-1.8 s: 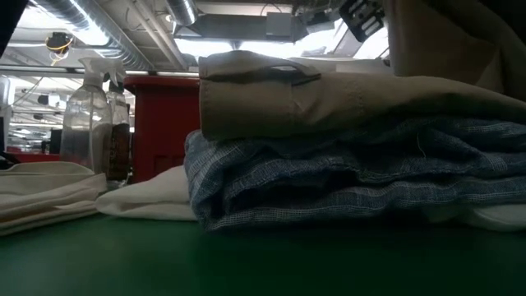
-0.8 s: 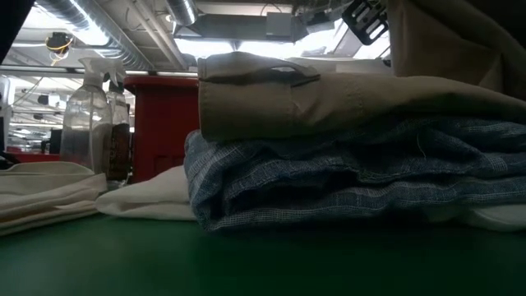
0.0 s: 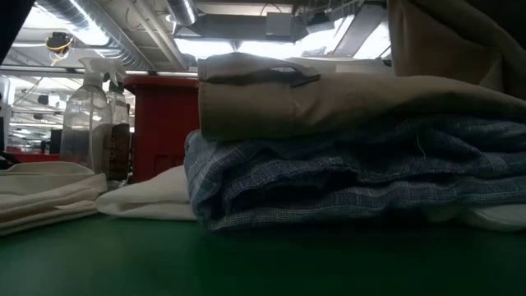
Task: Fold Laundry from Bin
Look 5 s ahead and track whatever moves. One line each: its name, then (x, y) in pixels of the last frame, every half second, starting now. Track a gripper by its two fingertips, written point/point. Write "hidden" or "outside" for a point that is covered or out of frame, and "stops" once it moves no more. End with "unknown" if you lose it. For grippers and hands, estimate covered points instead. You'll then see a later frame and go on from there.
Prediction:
khaki trousers: (394, 72) (394, 72) (394, 72) (394, 72) (394, 72) (394, 72) (394, 72) (386, 74) (377, 75) (365, 76) (342, 79)
robot's right gripper: outside outside/(523, 31) outside outside outside outside outside outside (423, 3)/(423, 3) outside (283, 10)/(283, 10)

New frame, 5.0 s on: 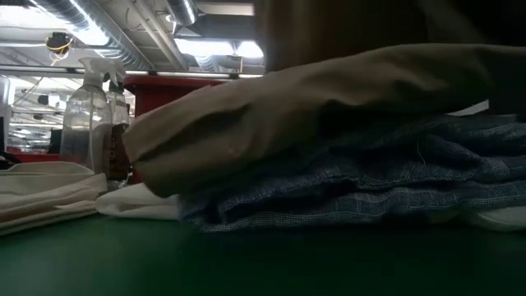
khaki trousers: (342, 79) (327, 82) (322, 84) (317, 86) (305, 88) (292, 90) (278, 90) stops
robot's left gripper: outside outside outside outside outside outside outside outside outside outside (136, 7)/(136, 2)
robot's right gripper: (283, 10)/(283, 10) (259, 36)/(259, 36) (258, 37)/(258, 37) (249, 28)/(249, 29) (235, 18)/(235, 19) (243, 7)/(238, 11) (245, 25)/(245, 23) (246, 24)/(244, 23) (253, 32)/(250, 31) (251, 35)/(250, 35) (253, 44)/(257, 43)

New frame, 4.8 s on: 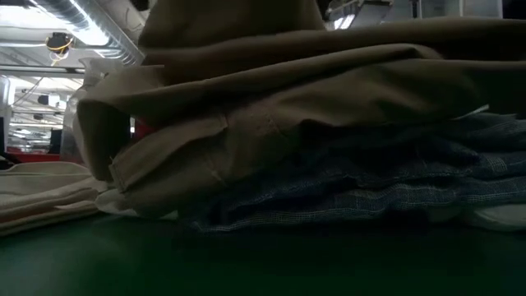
khaki trousers: (276, 92) (276, 92) (276, 92) (276, 92) (276, 92) (274, 93) (256, 90) (251, 91) (255, 95) stops
robot's left gripper: (143, 13)/(144, 8) outside outside (229, 19)/(245, 9) (229, 24)/(240, 17) (226, 25)/(226, 25) (151, 24)/(151, 24) (140, 19)/(140, 19) (142, 20)/(142, 20) (142, 20)/(142, 20) (144, 22)/(156, 18)
robot's right gripper: (251, 37)/(254, 36) (252, 45)/(256, 44) (249, 41)/(252, 42) (239, 27)/(243, 30) (236, 22)/(240, 26) (249, 4)/(252, 12) (344, 17)/(336, 26) (381, 56)/(367, 68) (366, 80)/(353, 92) (357, 89)/(354, 92) (356, 90)/(356, 91)

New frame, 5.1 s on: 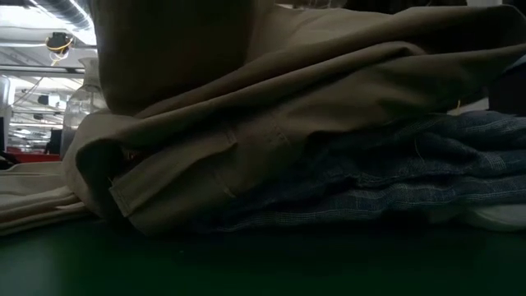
khaki trousers: (256, 97) (256, 97) (256, 97) (249, 104) (240, 113) (237, 117) (240, 116) stops
folded blue plaid garment: (366, 173) (366, 173) (366, 173) (370, 172) (374, 171) stops
robot's left gripper: (152, 12)/(163, 7) outside outside (443, 101)/(443, 101) (415, 123)/(415, 123) (408, 131)/(408, 131) (389, 90)/(389, 90) outside outside (157, 2)/outside (173, 60)/(192, 55)
robot's right gripper: (357, 91)/(356, 91) (356, 91)/(356, 91) (357, 90)/(357, 90) (350, 84)/(349, 84) (327, 74)/(327, 74) (325, 79)/(325, 79) (327, 80)/(323, 78) (328, 44)/(322, 46) (367, 52)/(354, 56) (373, 55)/(360, 59) (374, 54)/(360, 59)

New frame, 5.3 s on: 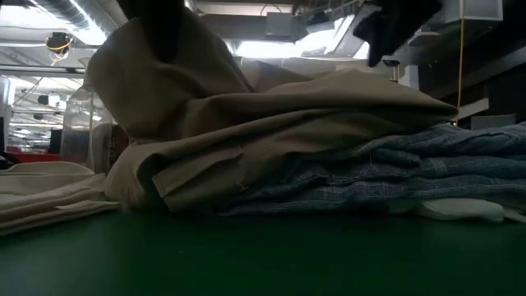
folded blue plaid garment: (376, 171) (376, 171) (382, 177) (388, 183) (385, 179) stops
robot's left gripper: (159, 58)/(160, 58) (139, 53)/(139, 52) (102, 46)/(102, 46) (78, 37)/(91, 29) outside outside (88, 63)/(100, 55) (157, 104)/(167, 93) (157, 105)/(166, 92) (171, 103)/(180, 92) (195, 110)/(203, 99)
robot's right gripper: (391, 49)/(374, 61) (409, 54)/(377, 72) (433, 155)/(403, 158) (458, 164)/(422, 167) (460, 89)/(423, 105) (458, 15)/(421, 41) (451, 18)/(417, 43) (430, 30)/(403, 49) stops

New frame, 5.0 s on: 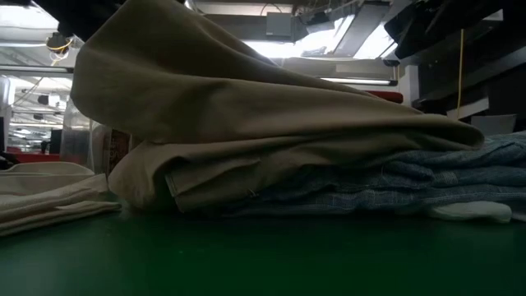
khaki trousers: (238, 117) (241, 126) (235, 135) (231, 138) (232, 140) (232, 140) (232, 140) (229, 141) (224, 141) (219, 132) (220, 109)
robot's left gripper: (195, 110)/(203, 99) (199, 84)/(200, 84) (172, 82)/(172, 81) (153, 101)/(155, 99) (125, 114)/(136, 102) (130, 102)/(140, 87) (184, 77)/(193, 60) (195, 104)/(205, 91) (196, 119)/(206, 108) (196, 120)/(207, 108) (215, 105)/(225, 93)
robot's right gripper: (431, 31)/(403, 49) (420, 28)/(394, 45) (380, 64)/(361, 73) (381, 65)/(363, 74) (384, 56)/(367, 67) (375, 71)/(372, 88) (360, 78)/(366, 99) (343, 111)/(353, 131) (330, 109)/(340, 129) (315, 94)/(316, 97) (311, 26)/(312, 26)

